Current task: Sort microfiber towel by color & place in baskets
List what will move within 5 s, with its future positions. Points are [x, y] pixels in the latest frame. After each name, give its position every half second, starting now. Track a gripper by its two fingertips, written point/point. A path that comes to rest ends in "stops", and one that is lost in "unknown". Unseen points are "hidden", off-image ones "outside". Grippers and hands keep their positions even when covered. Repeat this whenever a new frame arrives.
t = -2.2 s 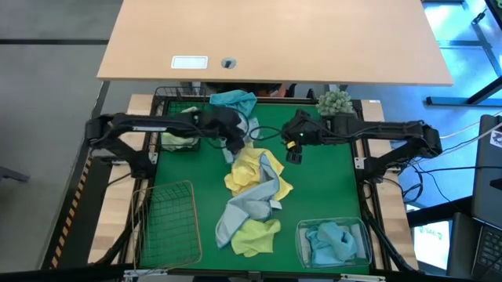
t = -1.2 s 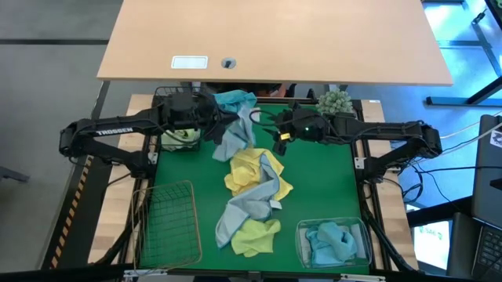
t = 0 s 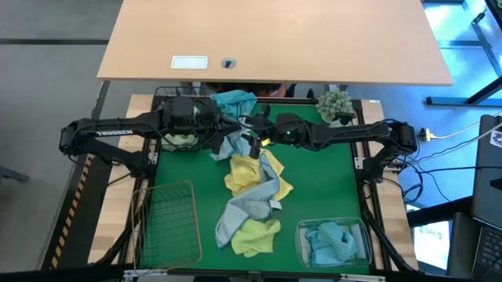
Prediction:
light blue towel: [234, 140] [234, 144] [235, 146] [236, 146] [243, 146] [270, 145] [303, 151] [324, 182] [334, 217] [338, 234] [333, 237]
robot's right gripper: [235, 131]/[238, 121] [233, 136]/[235, 126] [234, 132]/[234, 130] [236, 134]/[236, 133] [250, 131]/[250, 131] [276, 127]/[276, 126] [312, 128]/[312, 128] [329, 172]/[328, 172] [349, 208]/[348, 208] [345, 232]/[345, 232] [333, 227]/[333, 226]

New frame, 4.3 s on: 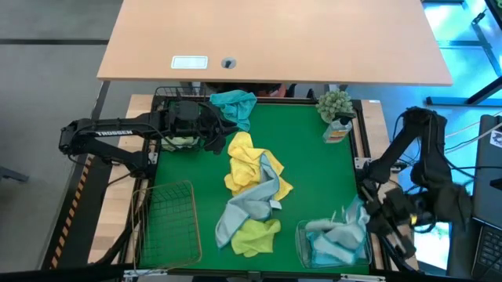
light blue towel: [340, 233] [335, 236] [330, 239] [325, 241] [325, 243] [326, 243] stops
robot's left gripper: [237, 125]/[238, 129] [237, 125]/[238, 129] [237, 125]/[238, 129] [237, 125]/[238, 129] [237, 125]/[238, 129] [237, 127]/[238, 131] [239, 139]/[239, 144] [244, 136]/[246, 143] [246, 133]/[248, 140] [245, 137]/[247, 144] [243, 146]/[245, 152]
robot's right gripper: [350, 228]/[350, 227] [335, 229]/[335, 228] [331, 226]/[331, 225] [331, 238]/[331, 236] [332, 243]/[332, 241] [338, 251]/[338, 239] [340, 252]/[340, 239] [331, 232]/[330, 219] [324, 211]/[324, 198] stops

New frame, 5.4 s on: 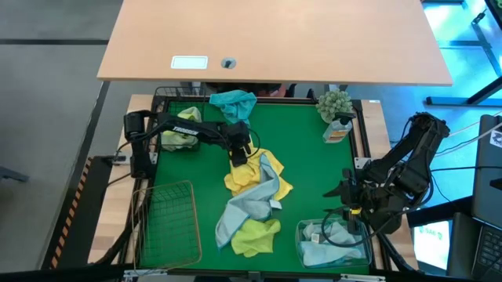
yellow towel: [253, 160] [253, 160] [253, 154] [246, 134] [237, 144] [207, 176] [178, 198] [162, 195] [166, 195] [171, 204] [175, 211]
robot's left gripper: [243, 147]/[244, 152] [244, 149]/[244, 150] [246, 137]/[246, 137] [243, 125]/[243, 125] [230, 130]/[230, 131] [200, 161]/[200, 162] [169, 187]/[169, 187] [156, 185]/[156, 185] [160, 180]/[162, 182] [165, 170]/[169, 172] [189, 153]/[191, 157]
robot's right gripper: [324, 211]/[323, 197] [320, 204]/[321, 190] [310, 185]/[312, 172] [306, 174]/[309, 162] [305, 171]/[308, 160] [305, 171]/[308, 160] [305, 171]/[308, 160] [305, 171]/[308, 160] [305, 171]/[308, 160] [305, 171]/[308, 160] [301, 176]/[304, 165]

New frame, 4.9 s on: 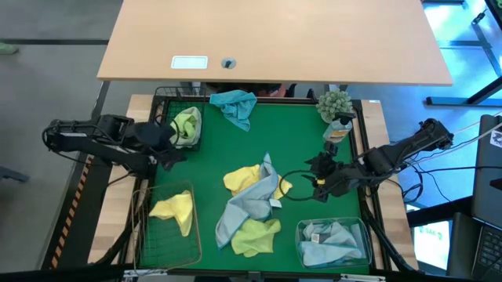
yellow towel: [255, 182] [255, 182] [255, 182] [255, 182] [255, 182] [255, 182] [257, 180] [267, 169] [277, 159] [270, 158] [274, 159]
robot's left gripper: [185, 155]/[187, 159] [195, 154]/[198, 158] [201, 158]/[204, 163] [203, 160]/[205, 165] [203, 160]/[205, 165] [203, 160]/[205, 165] [203, 160]/[206, 165] [212, 158]/[214, 163] [226, 153]/[226, 160] [246, 155]/[246, 162] [259, 156]/[259, 163]
robot's right gripper: [302, 175]/[305, 163] [296, 183]/[297, 171] [290, 181]/[291, 171] [288, 189]/[288, 178] [288, 191]/[287, 181] [288, 192]/[288, 189] [289, 188]/[289, 187] [285, 170]/[285, 170] [287, 146]/[287, 145] [284, 139]/[284, 139] [281, 143]/[281, 143]

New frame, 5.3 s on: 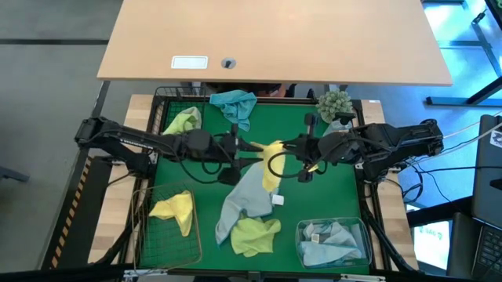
yellow towel: [271, 163] [271, 164] [265, 165] [268, 165] [265, 165] [265, 164] [263, 163] [244, 170] [213, 182] [187, 195] [167, 197]
robot's left gripper: [263, 151]/[263, 159] [263, 144]/[263, 152] [263, 147]/[263, 155] [263, 147]/[263, 155] [263, 150]/[263, 154] [263, 150]/[263, 150] [262, 149]/[262, 149] [248, 153]/[248, 153] [213, 166]/[213, 166] [177, 187]/[177, 187] [155, 194]/[155, 194]
robot's right gripper: [281, 144]/[281, 144] [280, 149]/[280, 148] [276, 148]/[276, 148] [271, 145]/[271, 145] [262, 147]/[262, 146] [262, 148]/[262, 145] [270, 138]/[274, 124] [279, 142]/[283, 129] [281, 150]/[284, 137] stops

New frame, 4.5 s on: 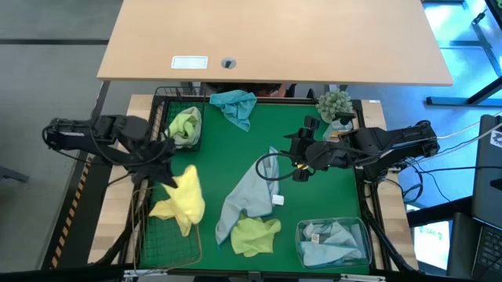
yellow towel: [187, 195] [167, 197] [157, 201] [164, 210] [170, 219] [174, 225] stops
robot's left gripper: [177, 187]/[177, 187] [155, 194]/[155, 194] [156, 187]/[156, 187] [162, 198]/[162, 198] [161, 210]/[163, 212] [167, 206]/[169, 210] [190, 212]/[190, 216] [210, 195]/[209, 200] [213, 189]/[212, 195] stops
robot's right gripper: [281, 150]/[284, 137] [281, 150]/[284, 137] [281, 150]/[284, 137] [281, 150]/[284, 137] [281, 150]/[284, 137] [281, 150]/[284, 137] [281, 150]/[284, 137] [278, 165]/[279, 152] [264, 171]/[266, 159] [270, 160]/[275, 151] [265, 167]/[270, 159]

